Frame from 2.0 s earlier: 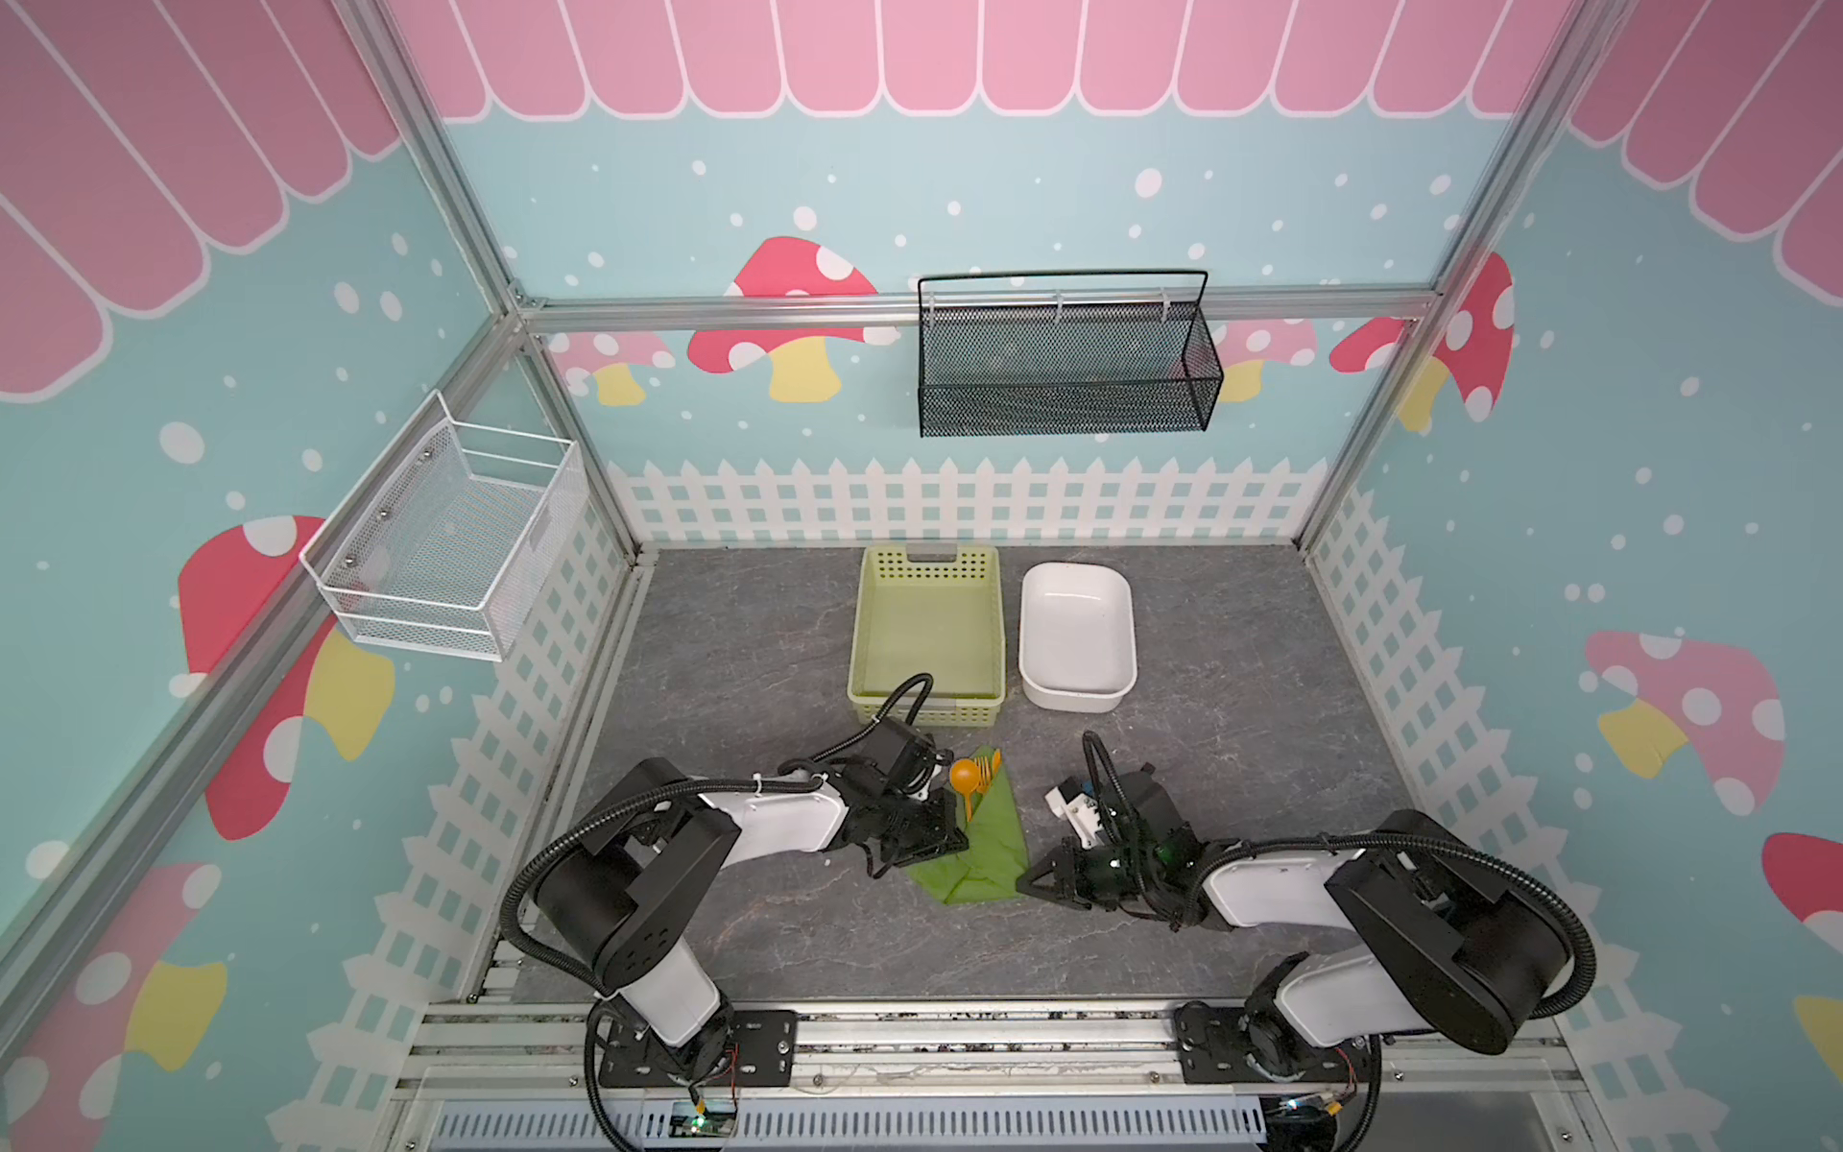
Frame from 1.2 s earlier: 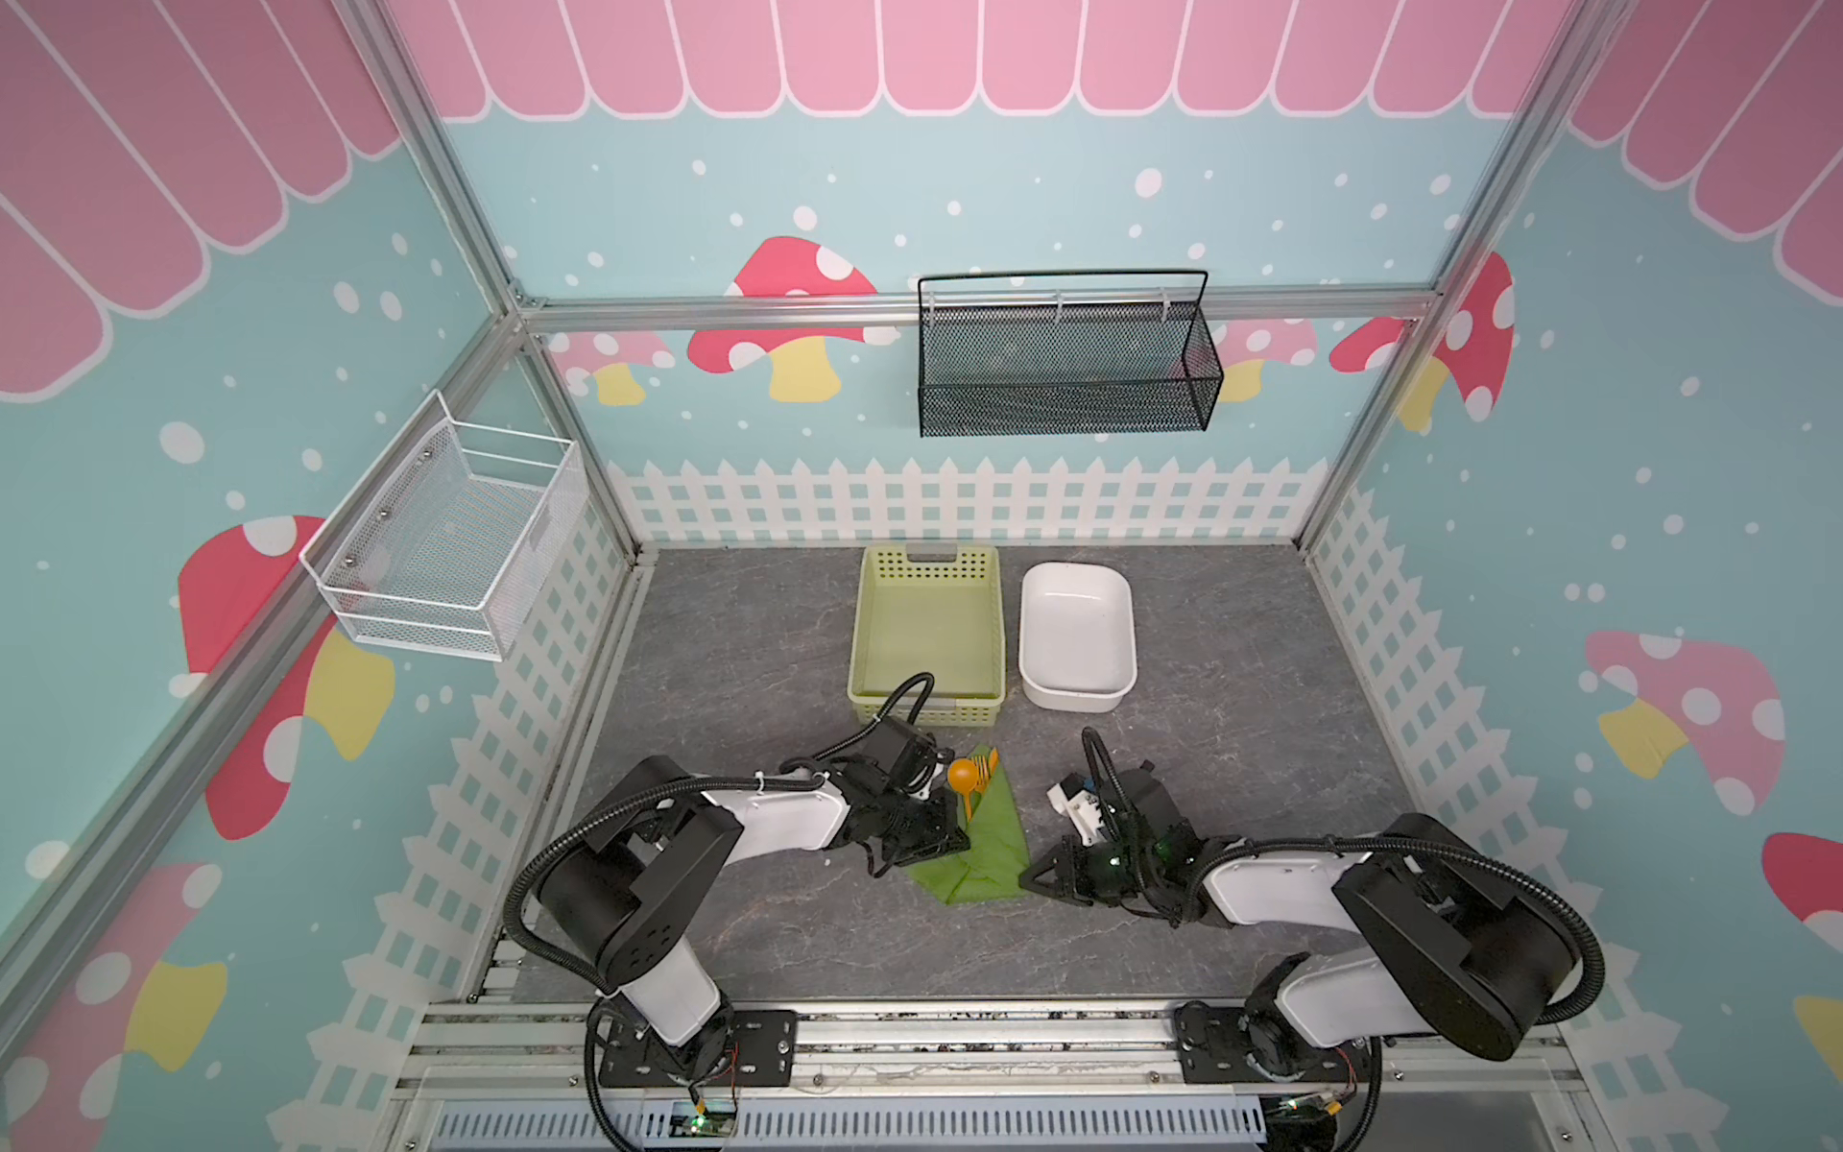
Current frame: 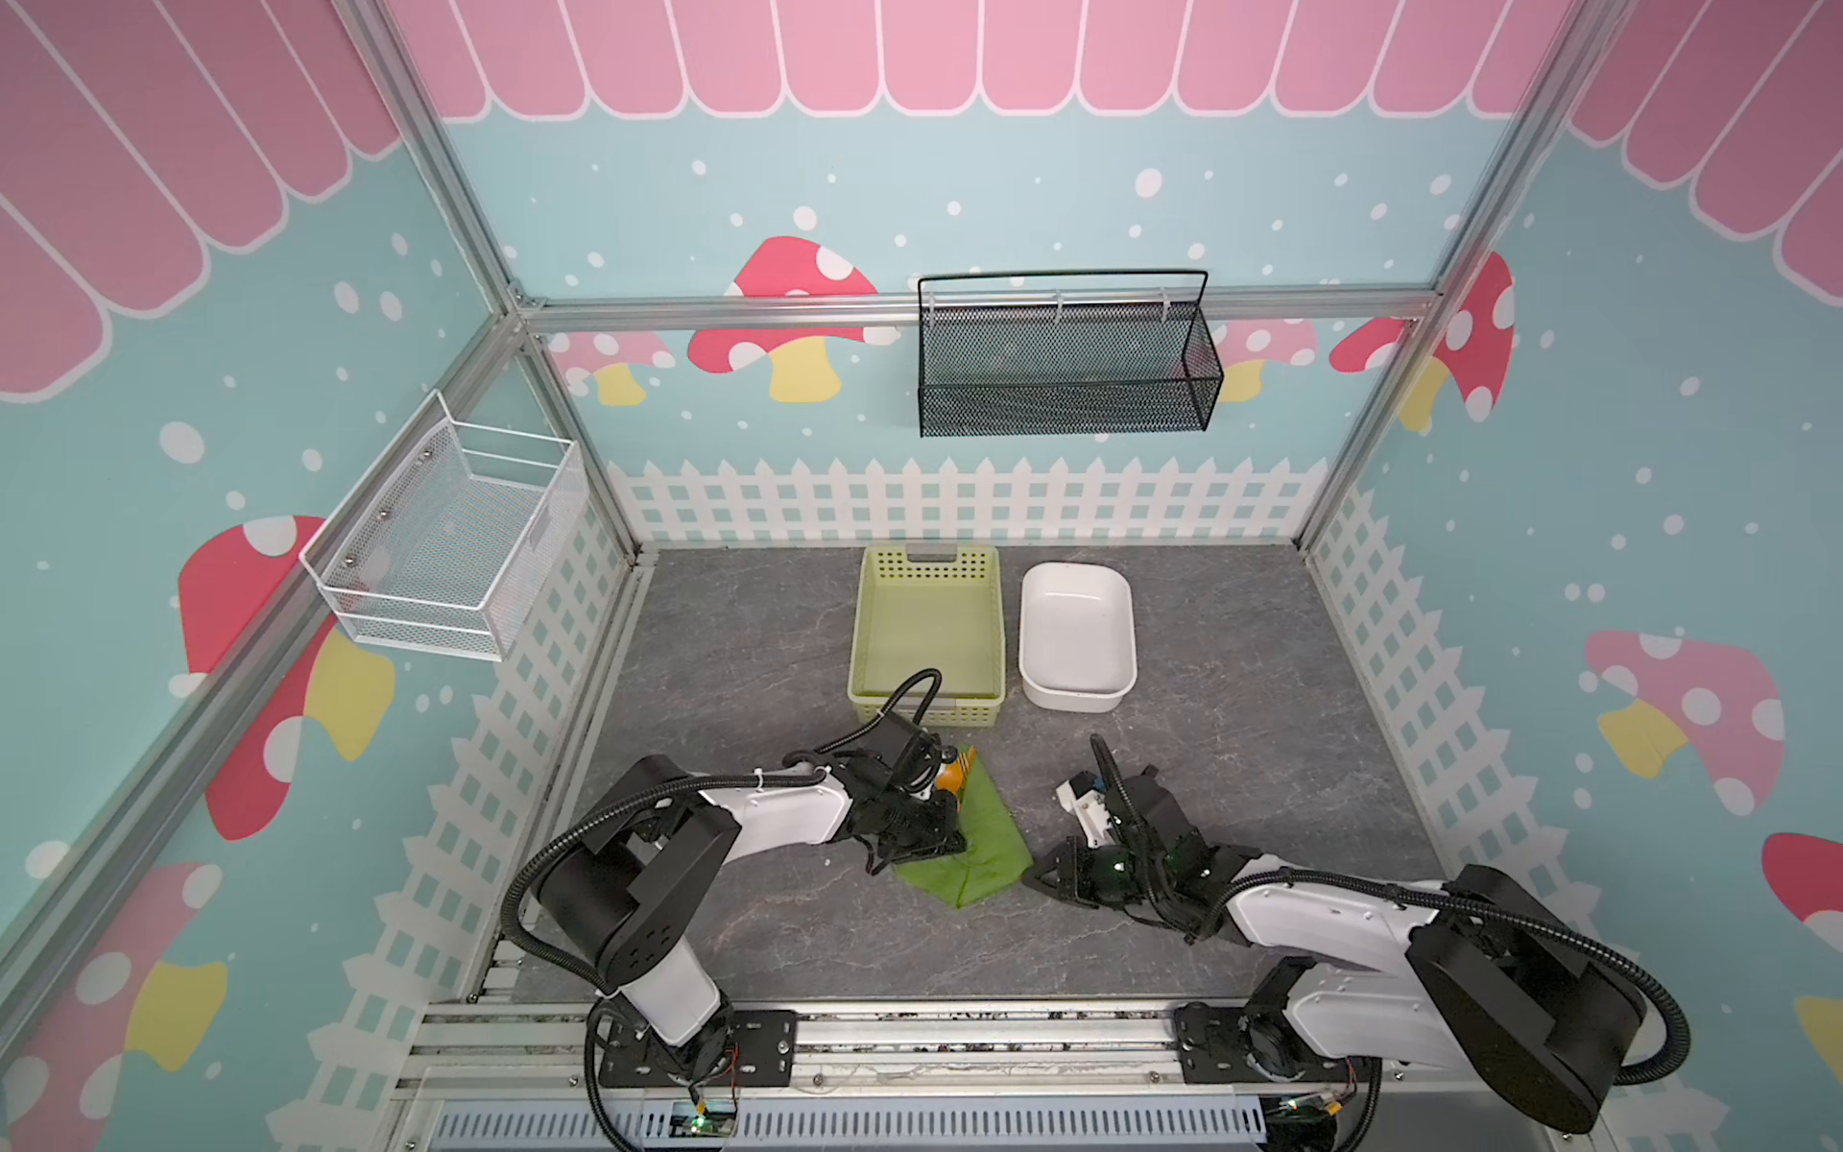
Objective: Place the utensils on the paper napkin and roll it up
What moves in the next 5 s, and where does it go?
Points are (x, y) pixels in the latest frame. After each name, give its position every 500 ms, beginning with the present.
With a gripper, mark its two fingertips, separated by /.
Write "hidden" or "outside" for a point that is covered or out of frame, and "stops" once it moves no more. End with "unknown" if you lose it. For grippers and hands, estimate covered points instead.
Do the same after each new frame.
orange plastic spoon: (942, 812) (933, 812) (933, 812) (957, 823) (965, 828) stops
yellow-orange plastic fork: (953, 806) (942, 806) (942, 806) (970, 817) (979, 823) (979, 824) (980, 826) stops
robot's right gripper: (1023, 878)/(1028, 880) (1028, 863)/(1041, 865) (1019, 842)/(1033, 842) (1026, 876)/(1028, 876) (1020, 894)/(1024, 895) (1009, 883)/(1011, 883) (1014, 900)/(1015, 900) (1008, 912)/(1010, 912) (1008, 912)/(1009, 912) (1009, 905)/(1012, 905) (1012, 863)/(1012, 863)

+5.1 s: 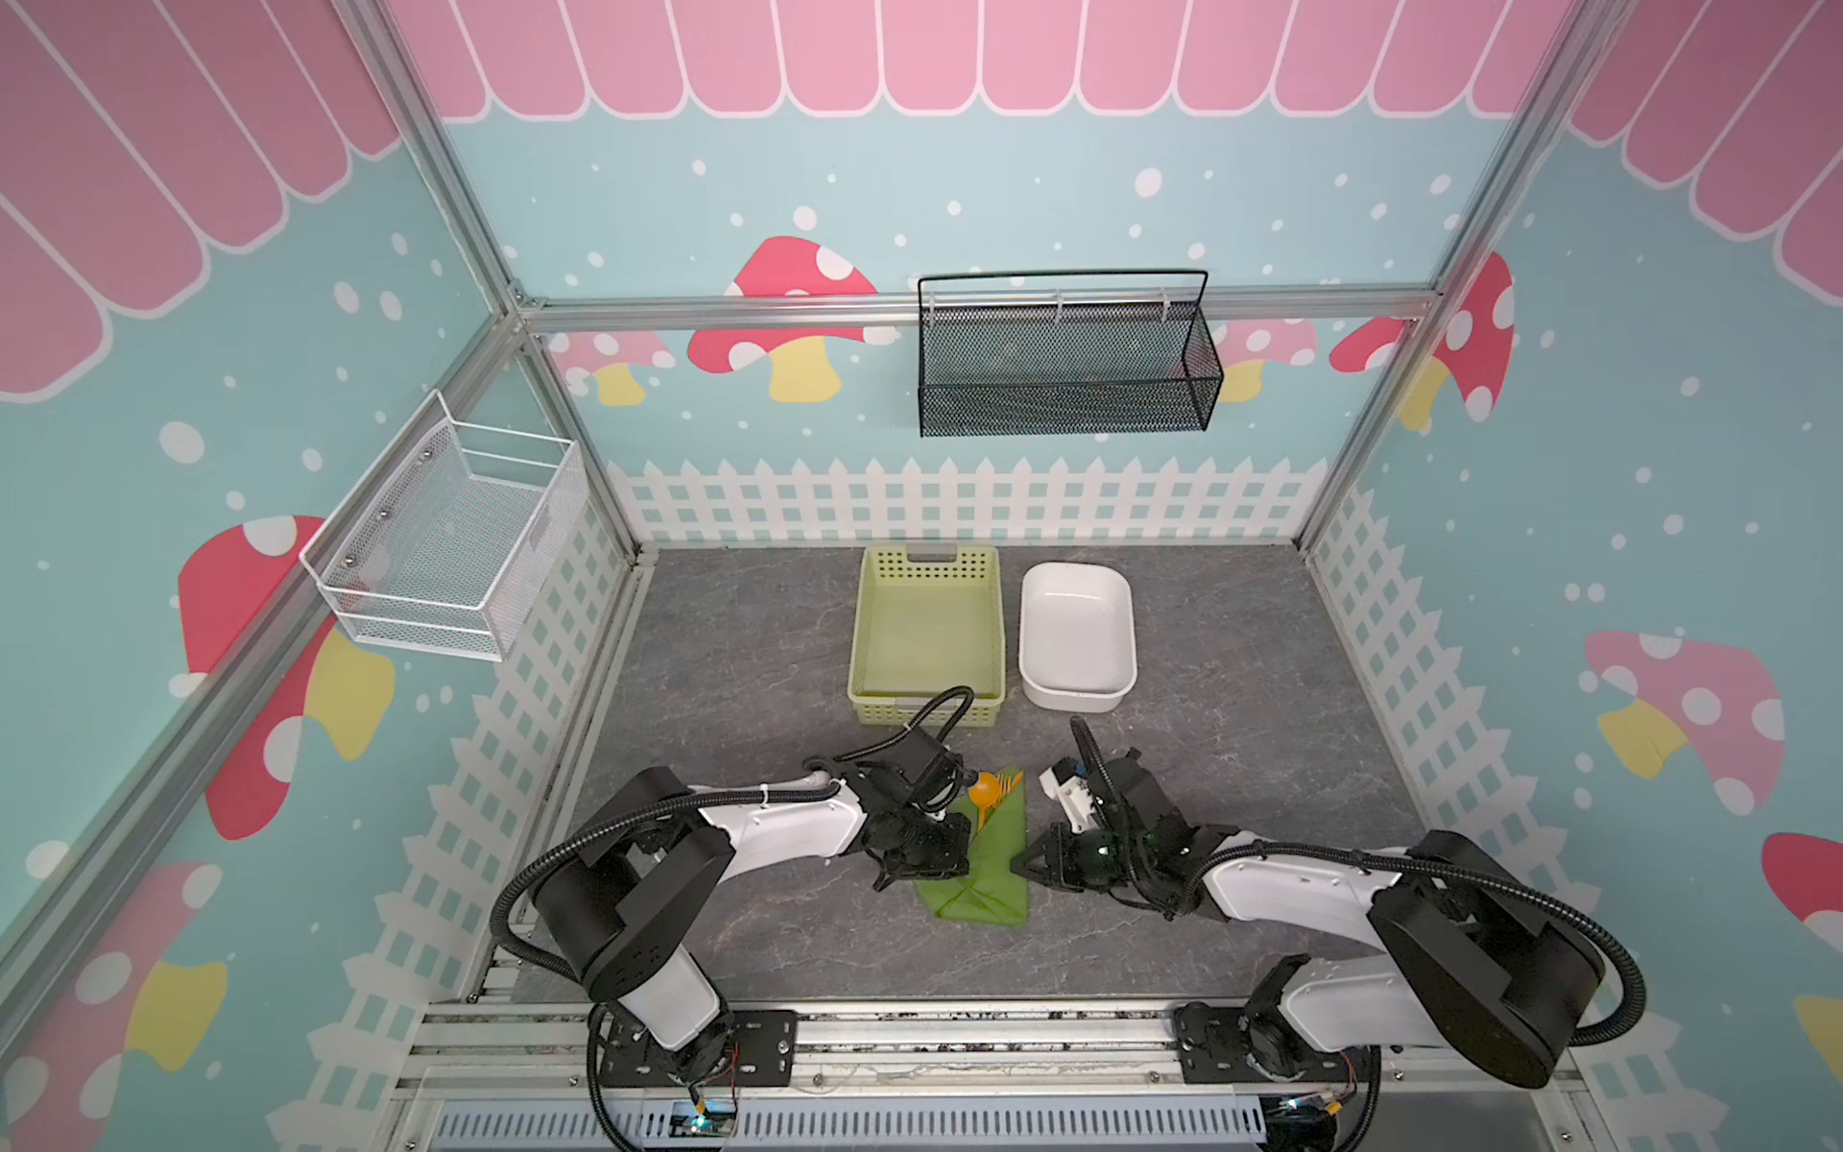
robot's right gripper: (1012, 866)/(1014, 866) (1021, 880)/(1022, 881) (1016, 851)/(1017, 852) (1024, 858)/(1025, 859) (1020, 842)/(1021, 842) (1022, 832)/(1023, 832) (1023, 824)/(1024, 824) (1020, 807)/(1021, 807) (1024, 809)/(1025, 809) (1021, 784)/(1023, 784) (1030, 792)/(1032, 792)

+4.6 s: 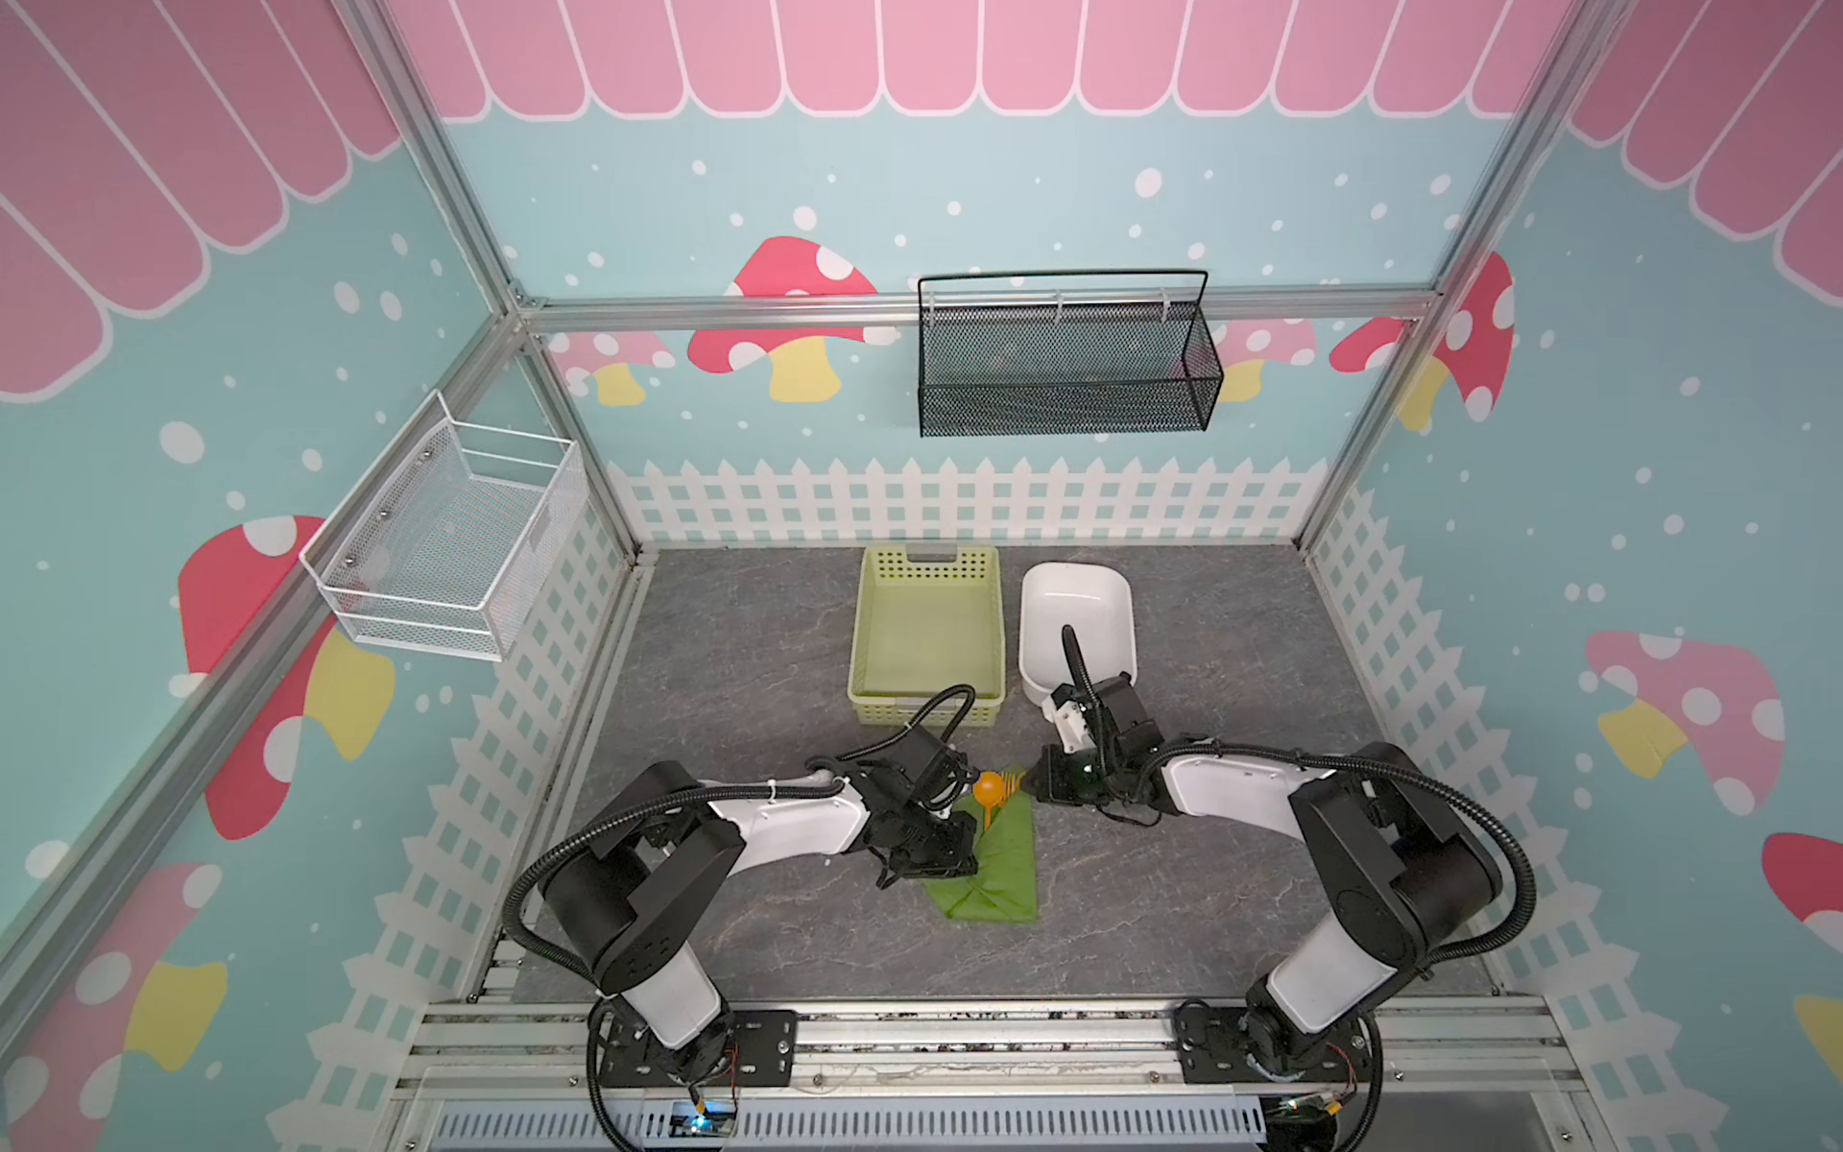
robot's left gripper: (973, 871)/(974, 871) (974, 872)/(974, 872) (978, 879)/(979, 879) (969, 882)/(970, 882) (965, 879)/(965, 879) (959, 879)/(960, 879) (966, 888)/(969, 888) (964, 900)/(966, 900) stops
robot's right gripper: (1023, 784)/(1024, 784) (1033, 792)/(1035, 792) (1015, 811)/(1016, 811) (971, 843)/(972, 843) (968, 853)/(969, 854) stops

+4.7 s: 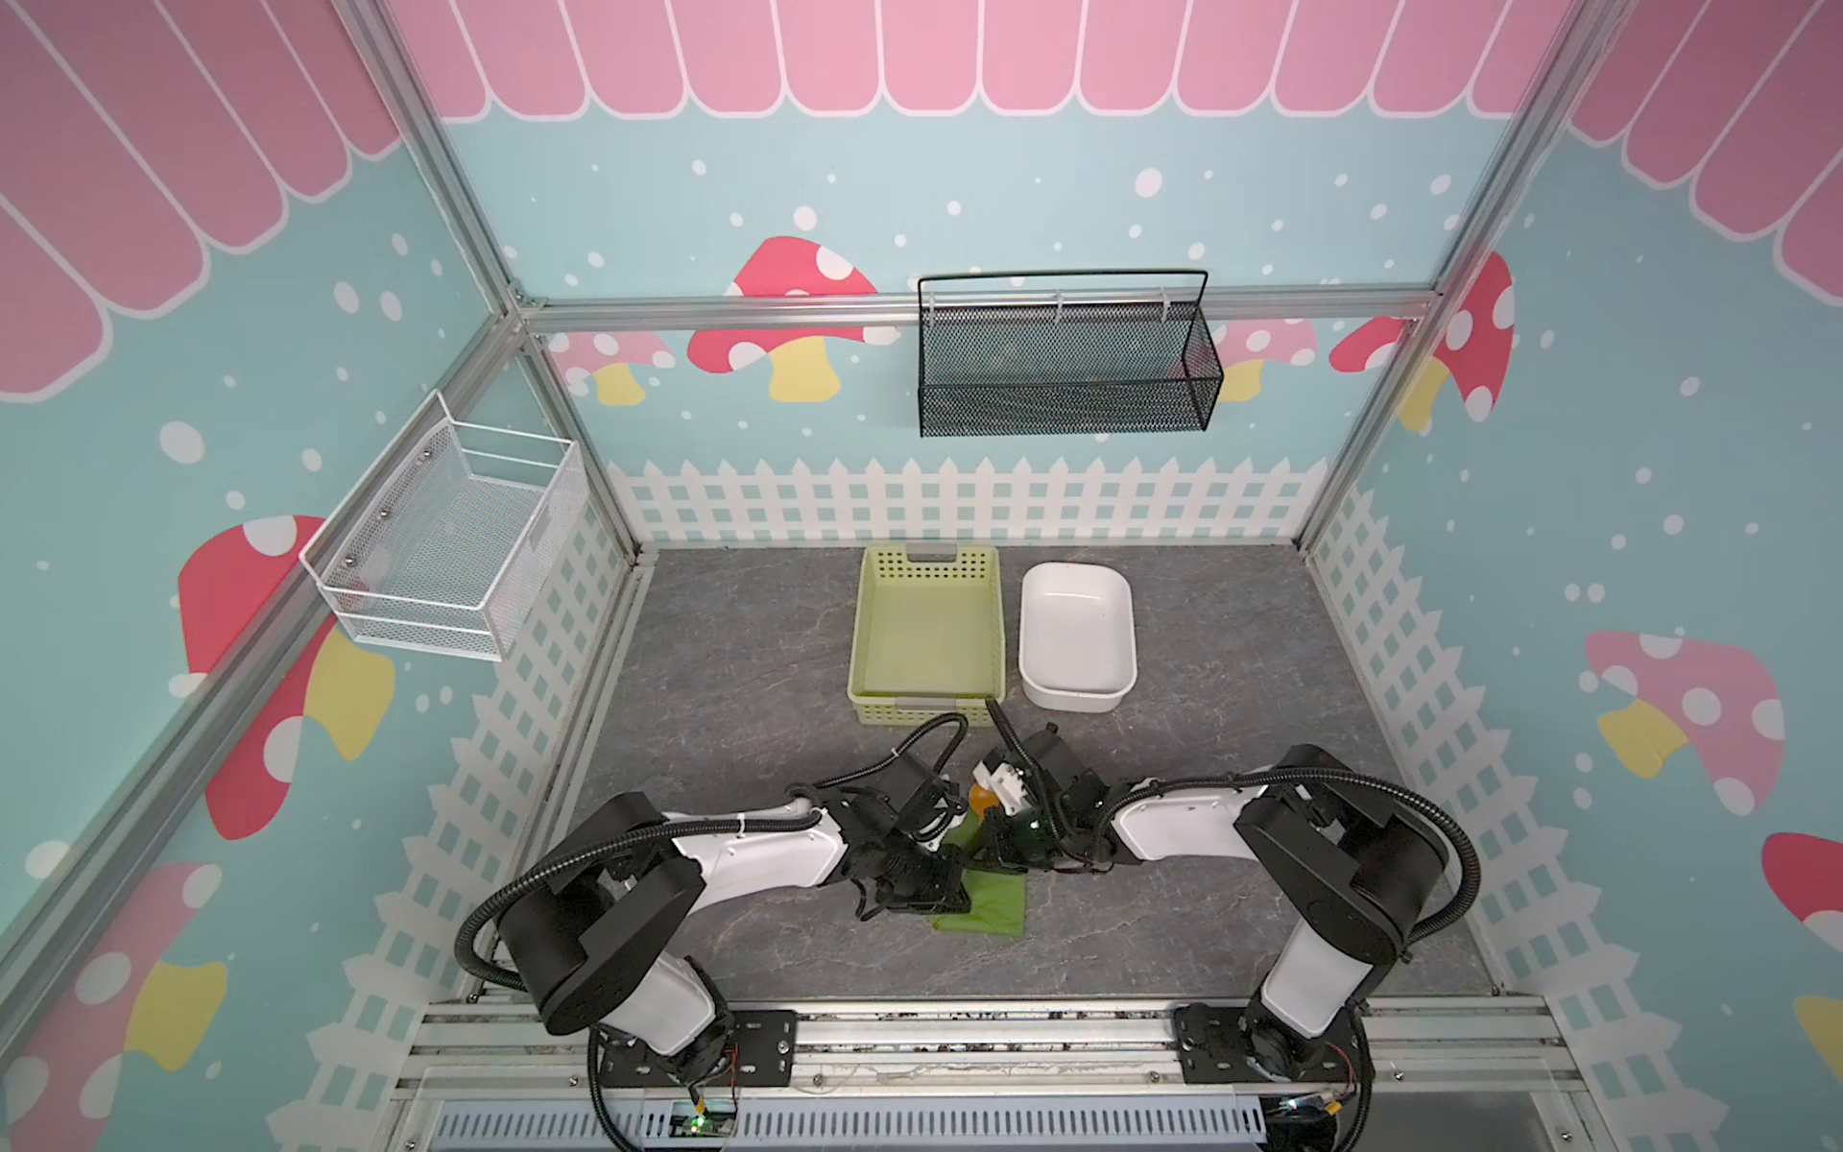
robot's left gripper: (966, 909)/(968, 909) (963, 911)/(966, 911) (961, 924)/(964, 925) (945, 894)/(955, 894) (889, 872)/(907, 866) (908, 891)/(931, 880) (925, 892)/(947, 880) (925, 858)/(947, 847) (909, 860)/(928, 853) (909, 858)/(914, 857) (937, 843)/(938, 843)

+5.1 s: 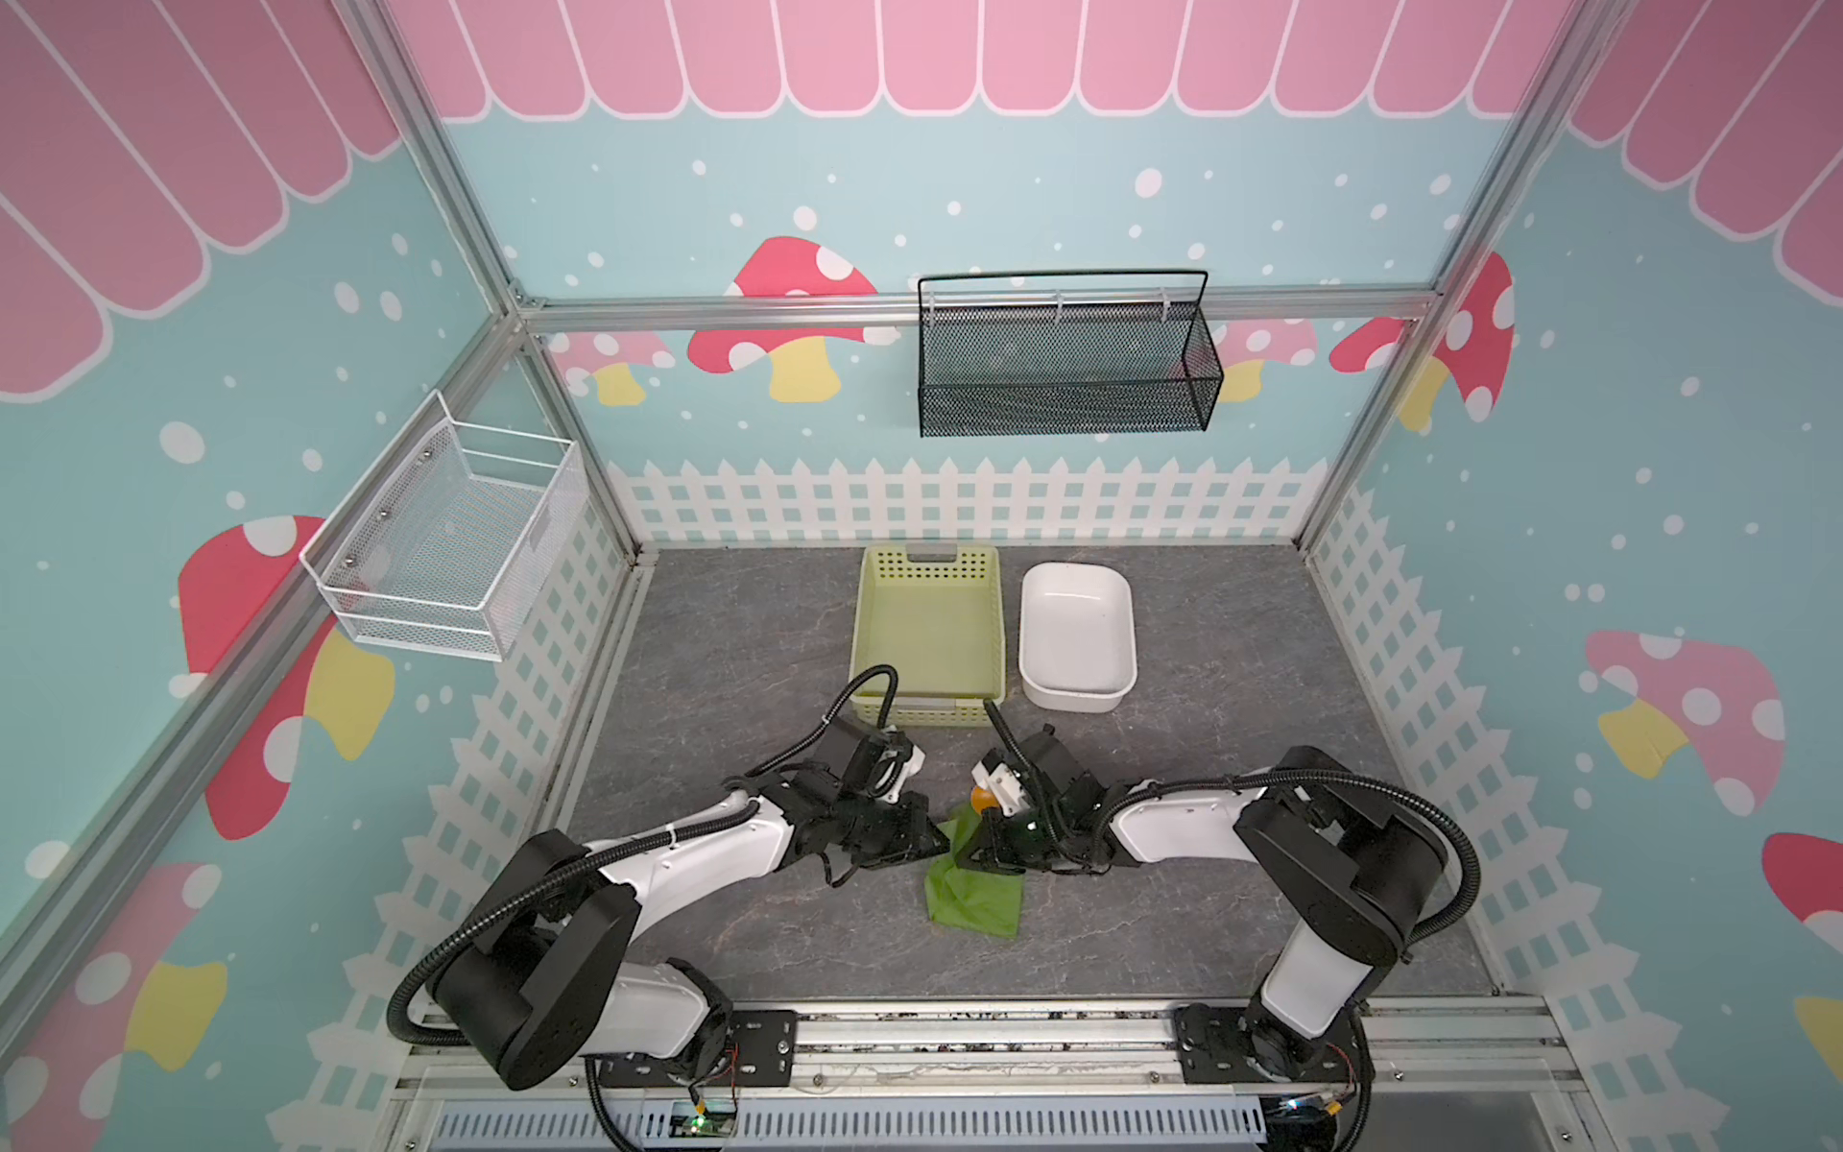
robot's left gripper: (946, 848)/(947, 848) (968, 852)/(969, 852) (960, 853)/(961, 853) (958, 853)/(958, 852) (962, 849)/(962, 849) (987, 845)/(988, 844) stops
robot's right gripper: (959, 861)/(961, 862) (968, 863)/(969, 863) (976, 882)/(977, 882) (972, 902)/(974, 902) (970, 903)/(971, 903) (970, 903)/(971, 903) (975, 893)/(976, 894) (979, 918)/(980, 919) (974, 923)/(976, 923) (974, 916)/(976, 916) (1008, 866)/(1010, 867)

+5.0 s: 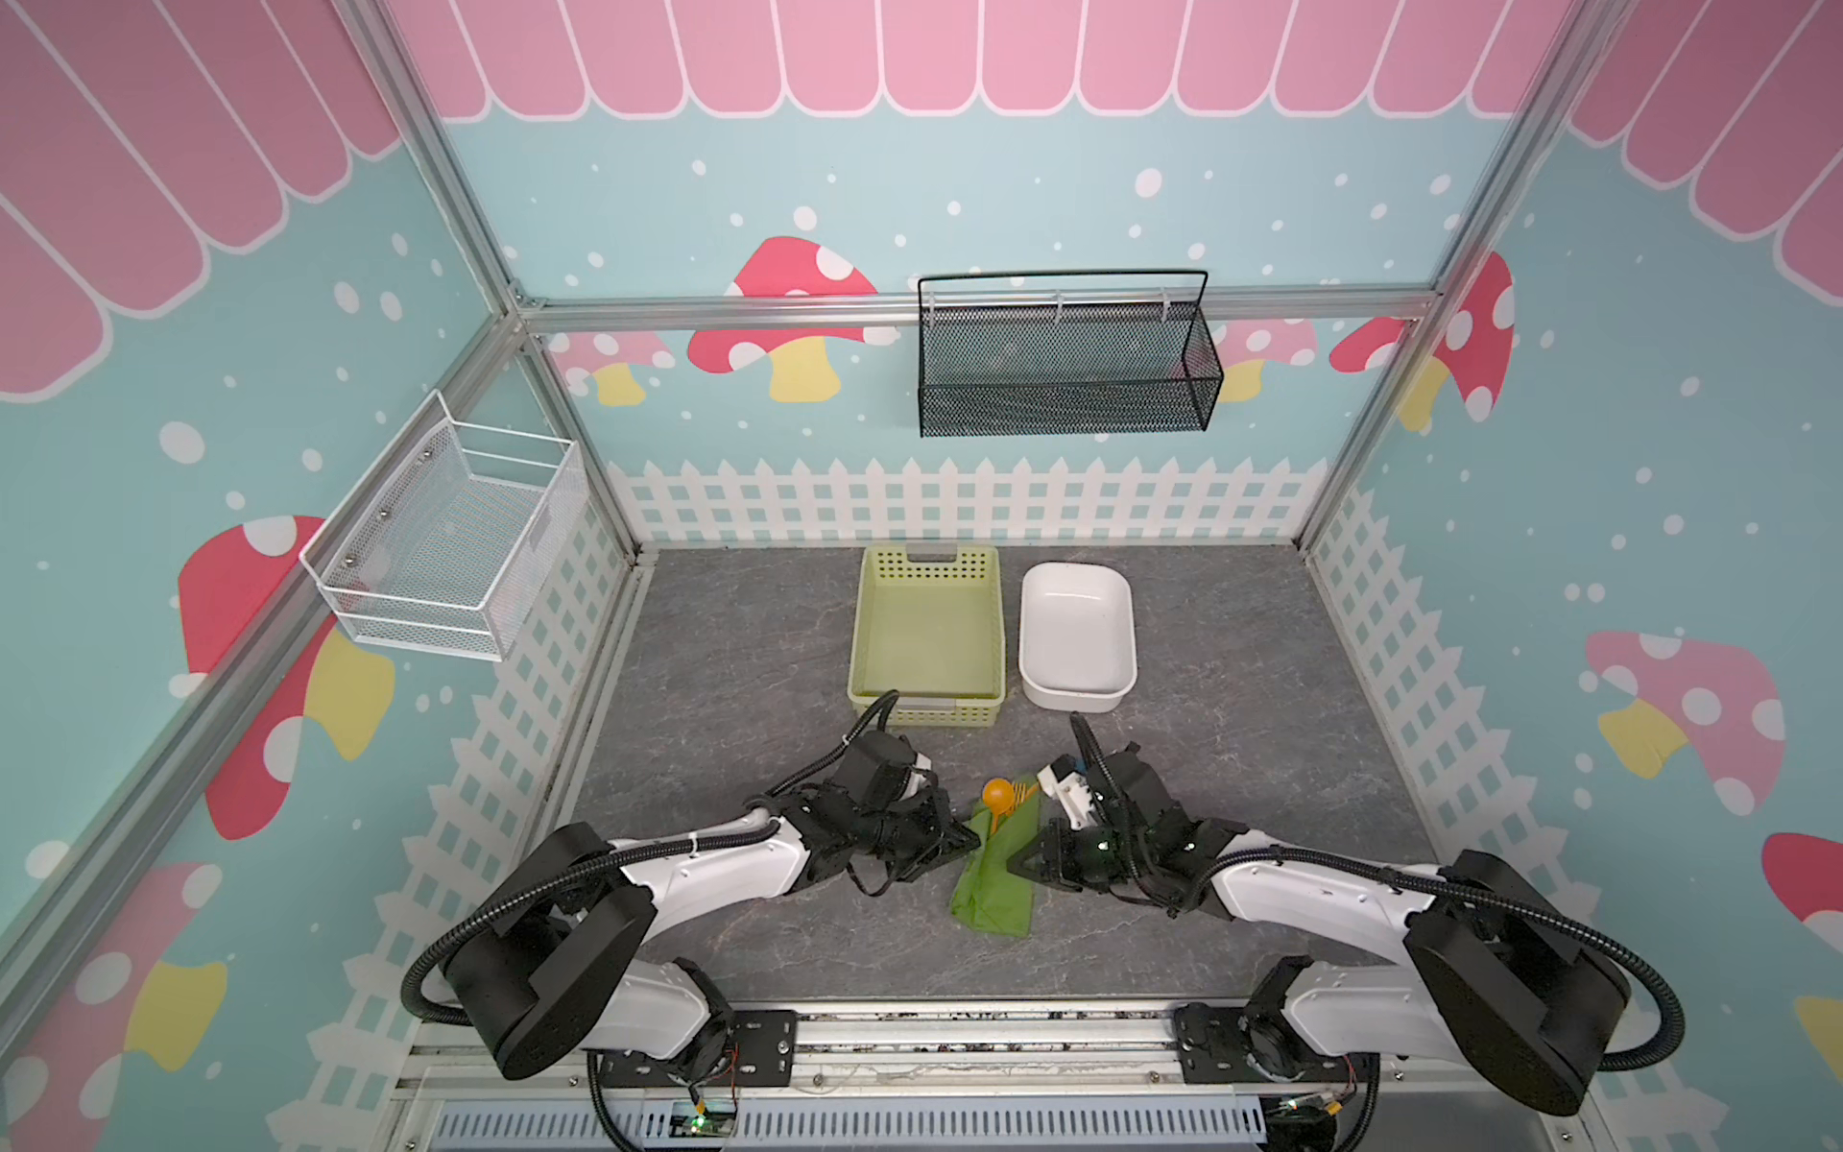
robot's left gripper: (977, 844)/(978, 844) (983, 842)/(983, 842) (997, 848)/(997, 848) (1000, 839)/(1000, 838) (998, 839)/(998, 839) (998, 839)/(998, 839) (997, 840)/(997, 840) (1005, 830)/(1005, 830) (1017, 837)/(1018, 837) stops
robot's right gripper: (1008, 866)/(1010, 867) (1030, 871)/(1037, 874) (1021, 863)/(1028, 865) (1013, 849)/(1021, 851) (1019, 896)/(1021, 897) (1003, 909)/(1005, 910) (1001, 913)/(1002, 913) (997, 912)/(998, 912) (997, 912)/(998, 912) (998, 912)/(999, 912) (1011, 909)/(1015, 910)

